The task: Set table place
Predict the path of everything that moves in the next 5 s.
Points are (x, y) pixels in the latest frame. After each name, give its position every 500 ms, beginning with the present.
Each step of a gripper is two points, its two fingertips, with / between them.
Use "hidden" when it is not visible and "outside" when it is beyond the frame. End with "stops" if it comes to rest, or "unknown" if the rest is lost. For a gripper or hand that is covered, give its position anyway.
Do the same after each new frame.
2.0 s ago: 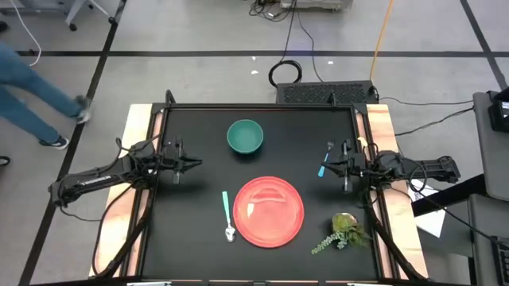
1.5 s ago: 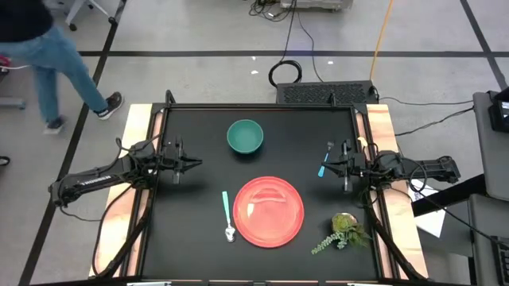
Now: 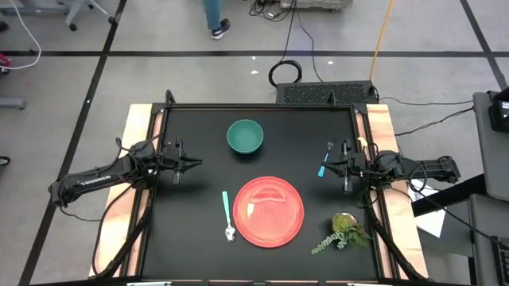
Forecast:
left gripper: (202, 162)/(202, 160) (202, 162)/(202, 160) (202, 162)/(202, 160) (202, 161)/(202, 160) (200, 159)/(200, 157) (196, 153)/(196, 152) (195, 133)/(194, 131) (210, 122)/(209, 120) (218, 117)/(217, 115) (227, 112)/(226, 111) (230, 111)/(229, 109)
right gripper: (321, 164)/(321, 163) (321, 164)/(321, 163) (321, 164)/(321, 163) (321, 164)/(321, 163) (321, 164)/(321, 163) (321, 164)/(321, 163) (324, 160)/(324, 158) (325, 150)/(326, 149) stops

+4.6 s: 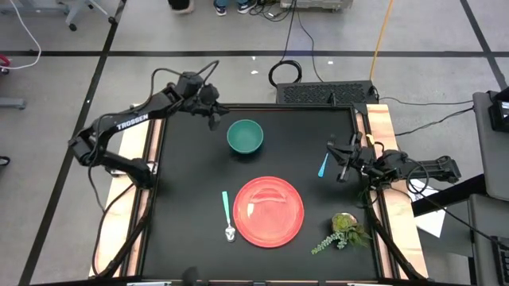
left gripper: (229, 111)/(228, 110) (230, 111)/(229, 108) (232, 113)/(233, 111) (237, 119)/(240, 116) (235, 120)/(241, 118) (232, 123)/(243, 119) (230, 125)/(242, 121) (229, 127)/(242, 123) stops

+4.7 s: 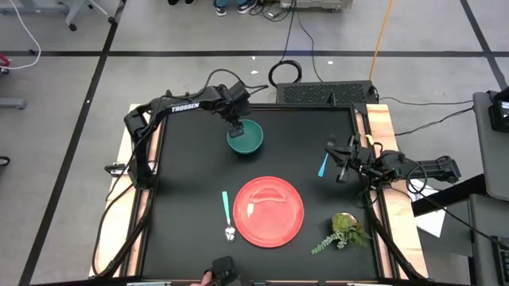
left gripper: (229, 128)/(242, 124) (229, 129)/(242, 125) (229, 130)/(242, 127) (229, 131)/(242, 128) (229, 132)/(241, 129) (229, 133)/(241, 131) (231, 133)/(239, 131) (232, 133)/(236, 132) (231, 133)/(234, 133) stops

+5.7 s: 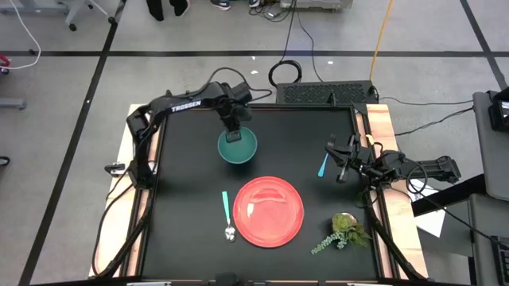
green bowl: (237, 145) (239, 151) (241, 160) (245, 170) (251, 179) (257, 188) (260, 192) (260, 193) (263, 202) (264, 209) (265, 210)
left gripper: (228, 134)/(231, 133) (230, 140)/(233, 139) (232, 148)/(235, 147) (235, 158)/(238, 157) (241, 166)/(244, 166) (247, 174)/(250, 174) (252, 179)/(255, 179) (252, 180)/(255, 180) (255, 188)/(258, 188) (256, 194)/(260, 194) (257, 196)/(260, 196)

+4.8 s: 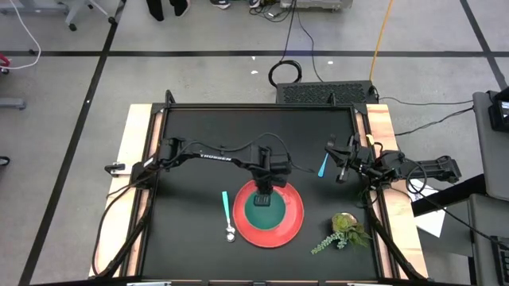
left gripper: (257, 195)/(260, 195) (258, 196)/(261, 196) (258, 198)/(261, 198) (257, 199)/(260, 199) (257, 199)/(260, 199) (257, 200)/(260, 200) (255, 201)/(262, 203) (253, 201)/(265, 204) (254, 201)/(267, 205) (255, 199)/(269, 203) (255, 192)/(267, 197)

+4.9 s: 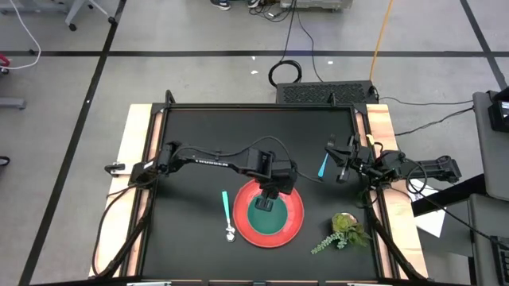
left gripper: (255, 195)/(268, 200) (253, 181)/(264, 182) (251, 166)/(259, 164) (250, 156)/(256, 152) (251, 152)/(253, 150) (241, 158)/(242, 155) (228, 165)/(229, 163) (216, 172)/(216, 171) stops

